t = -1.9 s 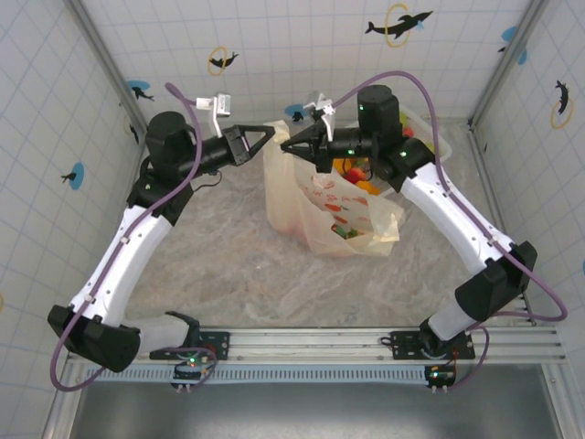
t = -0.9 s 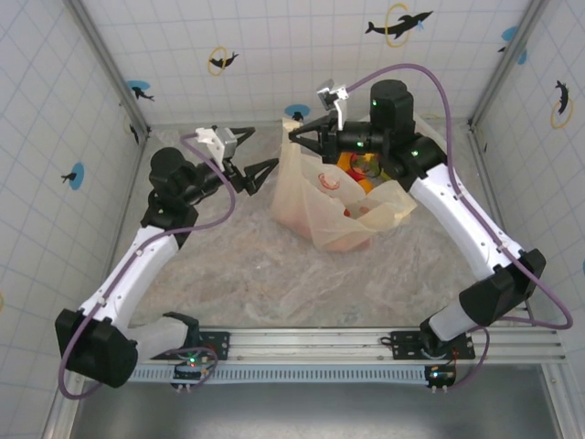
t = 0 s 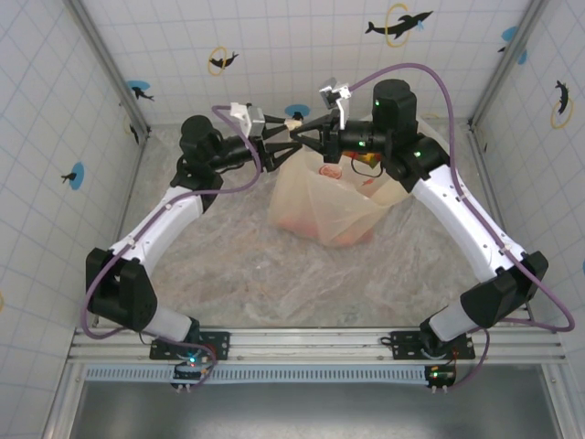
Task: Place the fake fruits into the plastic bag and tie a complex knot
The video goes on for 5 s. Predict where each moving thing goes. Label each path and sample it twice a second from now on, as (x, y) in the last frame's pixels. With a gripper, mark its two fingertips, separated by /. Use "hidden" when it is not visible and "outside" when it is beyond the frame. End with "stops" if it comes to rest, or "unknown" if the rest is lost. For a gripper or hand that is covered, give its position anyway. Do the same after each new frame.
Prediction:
robot's left gripper: (294, 124)/(301, 145) (305, 146)/(307, 157) (306, 159)/(306, 160) (306, 160)/(306, 160) (306, 164)/(306, 165) (299, 170)/(301, 177) (277, 132)/(288, 159) (301, 141)/(302, 149) (303, 163)/(303, 163) (305, 174)/(305, 175) (305, 180)/(305, 180)
robot's right gripper: (292, 135)/(292, 134) (292, 130)/(292, 130) (311, 124)/(316, 117) (292, 144)/(310, 123) (289, 139)/(293, 134) (291, 132)/(291, 131) (289, 133)/(289, 133) (287, 135)/(287, 135) (289, 134)/(289, 134) (294, 127)/(294, 127) (303, 133)/(315, 116)

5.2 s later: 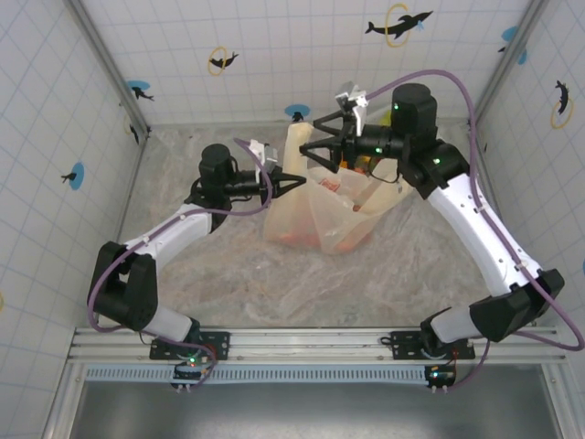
translucent peach plastic bag: (330, 195) (327, 197) (329, 197) (329, 197) (328, 197) (327, 196) (322, 192) (319, 190) stops
robot's left gripper: (305, 181)/(305, 181) (306, 182)/(306, 182) (306, 181)/(306, 181) (306, 182)/(306, 182) (305, 184)/(305, 184) (304, 183)/(305, 183) (299, 173)/(299, 173) (292, 169)/(292, 169) stops
robot's right gripper: (302, 148)/(314, 126) (283, 162)/(288, 153) (285, 143)/(286, 141) (287, 121)/(288, 119) (321, 122)/(335, 101) (289, 159)/(298, 144) (281, 152)/(281, 152) (287, 139)/(303, 130) (389, 146)/(409, 136) (380, 179)/(391, 163) (361, 172)/(363, 167)

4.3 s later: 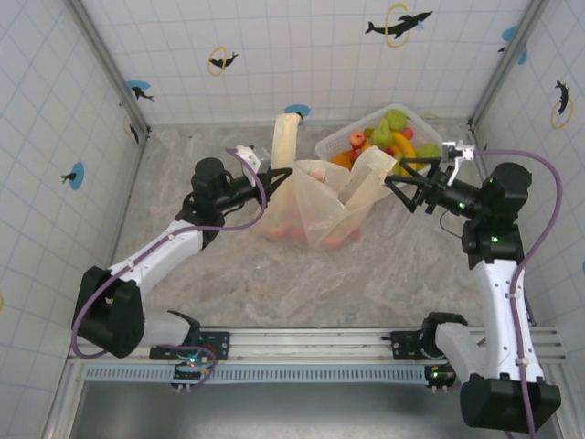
robot's left gripper: (291, 170)/(291, 171) (291, 173)/(292, 173) (268, 159)/(280, 172) (266, 154)/(282, 179) (317, 136)/(328, 163) (346, 139)/(351, 166) (352, 150)/(352, 151) (351, 149)/(351, 149) (350, 146)/(350, 146) (346, 133)/(346, 133) (345, 138)/(345, 139)
robot's right gripper: (387, 177)/(400, 162) (364, 179)/(369, 169) (355, 158)/(356, 154) (354, 141)/(356, 136) (350, 141)/(351, 137) (346, 142)/(347, 139) (362, 136)/(364, 131) (367, 172)/(384, 152) (325, 183)/(335, 168) (329, 187)/(329, 187) (335, 195)/(350, 172)

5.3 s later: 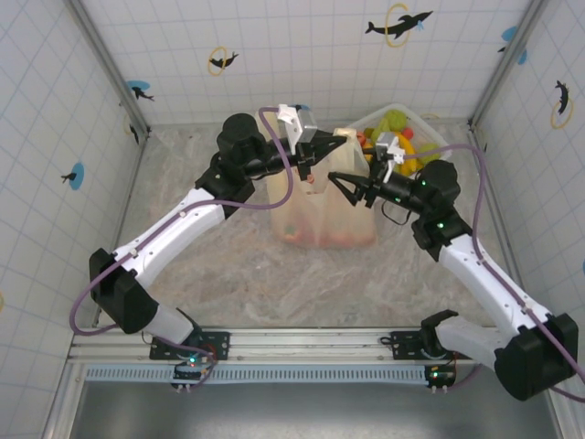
translucent peach plastic bag: (319, 187) (321, 190) (322, 190) (322, 191) (320, 188) (319, 185) (319, 187) (317, 192) (318, 198) (322, 202) (327, 206)
robot's left gripper: (346, 139)/(346, 140) (332, 121)/(339, 136) (338, 114)/(343, 140) (347, 133)/(347, 134) (346, 129)/(346, 129) (340, 123)/(340, 123) (339, 128)/(339, 129) (341, 150)/(341, 150) (341, 152)/(341, 152) (341, 148)/(341, 148) (324, 126)/(328, 141)
robot's right gripper: (330, 174)/(344, 153) (327, 167)/(327, 167) (326, 171)/(326, 170) (325, 179)/(331, 170) (327, 190)/(337, 176) (336, 189)/(336, 188) (339, 195)/(348, 181) (331, 179)/(335, 149) (313, 190)/(313, 178) (321, 204)/(322, 202) (330, 190)/(330, 189)

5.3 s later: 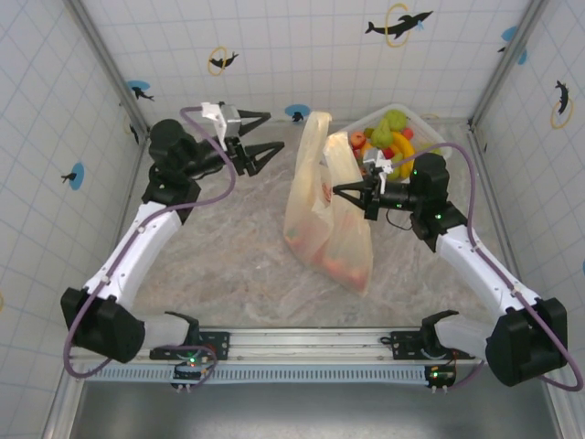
translucent peach plastic bag: (330, 209) (330, 209) (329, 209) (327, 209) (323, 212) (323, 217) (323, 221) stops
robot's left gripper: (271, 117)/(283, 144) (299, 140)/(309, 166) (320, 151)/(323, 156) (300, 172)/(300, 172) (300, 193)/(300, 193) (311, 200)/(311, 201) (315, 201)/(315, 202) (318, 203)/(318, 203) (320, 204)/(320, 204) (321, 205)/(321, 205) (318, 197)/(319, 202)
robot's right gripper: (334, 189)/(334, 188) (335, 189)/(335, 189) (336, 188)/(336, 187) (334, 178)/(334, 177) (326, 182)/(326, 181) (322, 197)/(322, 197) (323, 203)/(324, 198) (325, 208)/(327, 194) (328, 209)/(332, 190) (325, 206)/(328, 193) (327, 198)/(327, 197)

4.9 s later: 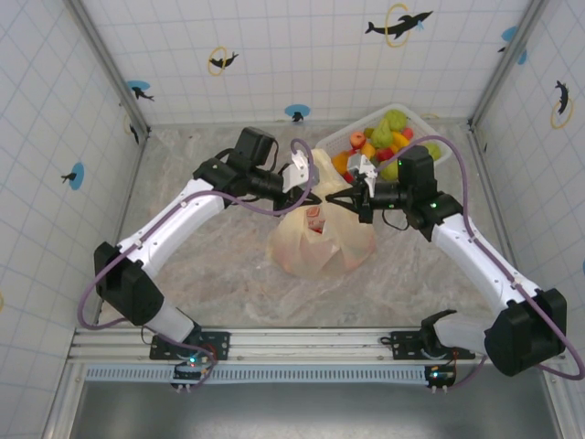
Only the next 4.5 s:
translucent peach plastic bag: (323, 222) (323, 222) (323, 222) (322, 223) (322, 222) (321, 224) (321, 225) (321, 228) (322, 231) (323, 234)
robot's left gripper: (319, 201)/(320, 202) (313, 185)/(316, 211) (321, 185)/(323, 202) (322, 195)/(322, 197) (321, 192)/(321, 193) (322, 191)/(322, 191) (322, 189)/(322, 189) (320, 191)/(320, 192) (321, 190)/(321, 190) (322, 195)/(322, 195)
robot's right gripper: (327, 198)/(327, 197) (325, 199)/(325, 198) (324, 198)/(324, 198) (327, 195)/(327, 194) (336, 199)/(342, 178) (332, 149)/(347, 136) (316, 172)/(334, 156) (336, 153)/(357, 140) (319, 173)/(339, 158) (316, 196)/(333, 180)

